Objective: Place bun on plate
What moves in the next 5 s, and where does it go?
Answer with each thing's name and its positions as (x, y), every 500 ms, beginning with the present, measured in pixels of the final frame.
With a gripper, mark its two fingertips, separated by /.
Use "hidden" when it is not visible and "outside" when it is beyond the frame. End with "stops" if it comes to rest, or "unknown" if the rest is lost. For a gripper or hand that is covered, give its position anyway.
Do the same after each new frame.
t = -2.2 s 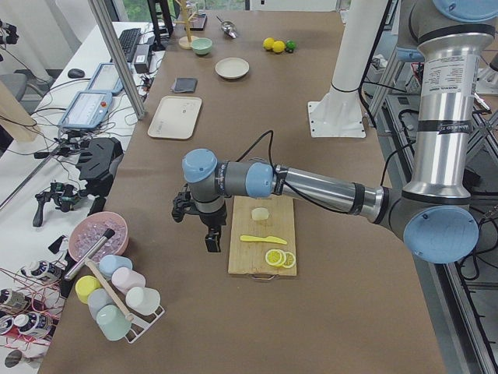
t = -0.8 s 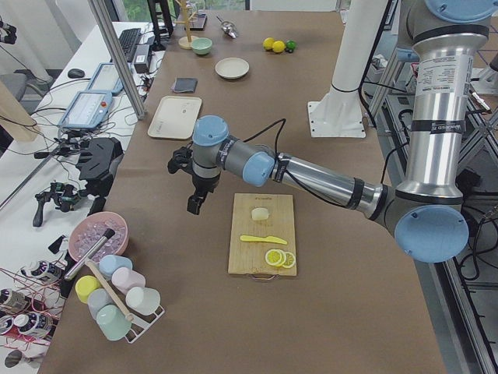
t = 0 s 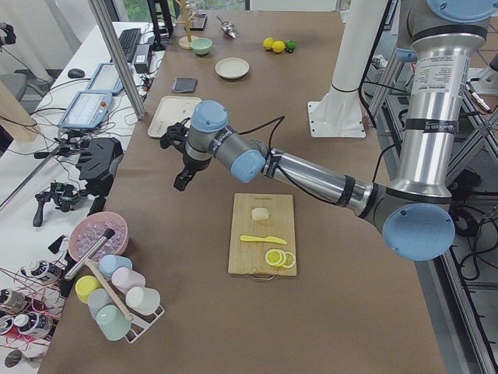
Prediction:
round cream plate: (232, 68) (232, 68) (232, 68) (232, 68) (232, 68) (233, 68) (233, 90) (249, 112) (251, 120) (252, 125) (252, 125)
left gripper: (177, 190)/(179, 186) (179, 191)/(181, 187) (181, 192)/(183, 188) (181, 193)/(183, 189) (182, 193)/(183, 190) (182, 194)/(184, 190) (183, 195)/(184, 191) (185, 195)/(187, 191) (186, 195)/(187, 191) (194, 199)/(196, 195) (223, 214)/(225, 209)
right gripper: outside outside (235, 41)/(236, 37) (237, 54)/(238, 50) (238, 62)/(239, 59) (238, 61)/(238, 59) (241, 82)/(242, 79) (258, 103)/(258, 100) (257, 108)/(257, 105) (251, 103)/(251, 100) (236, 74)/(237, 71)

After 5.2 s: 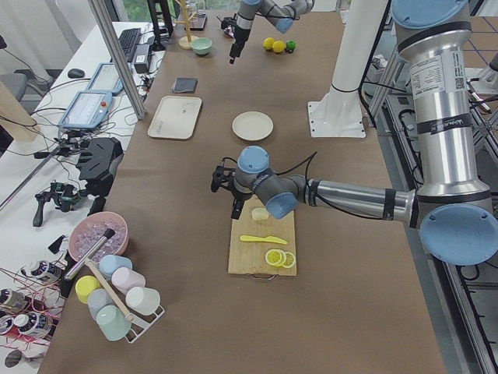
small pale bun: (260, 213) (260, 213) (260, 213) (254, 196) (249, 176) (250, 156) (251, 136) (251, 126) (251, 128) (251, 130) hidden
left gripper: (234, 219)/(236, 213) (245, 221)/(246, 212) (256, 224)/(257, 211) (254, 205)/(254, 194) (249, 182)/(250, 173) (250, 161)/(251, 153) (251, 140)/(252, 133) (250, 128)/(251, 122) (246, 125)/(247, 120) (242, 123)/(244, 118) (212, 153)/(214, 147)
right gripper: (231, 64)/(232, 61) (230, 50)/(231, 46) (229, 35)/(230, 32) (229, 30)/(230, 27) (231, 26)/(232, 23) (240, 20)/(240, 17) (249, 14)/(249, 12) (254, 11)/(254, 9) stops

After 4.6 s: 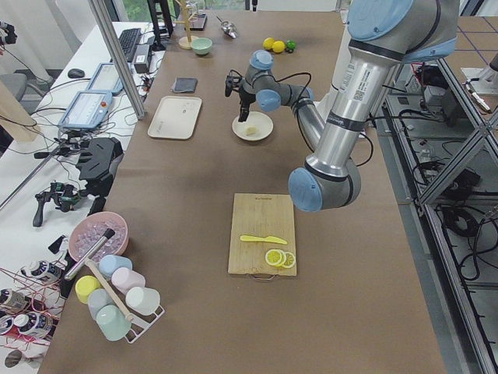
left gripper: (241, 122)/(243, 118) (205, 161)/(206, 156) (203, 200)/(205, 195) (214, 248)/(215, 242) (224, 296)/(225, 289) (224, 300)/(225, 293) (224, 299)/(225, 292) (224, 298)/(225, 291) (227, 298)/(228, 291) stops
right gripper: (254, 11)/(254, 9) (255, 11)/(255, 8) (259, 9)/(259, 6) (263, 6)/(263, 4) (267, 4)/(267, 2) stops

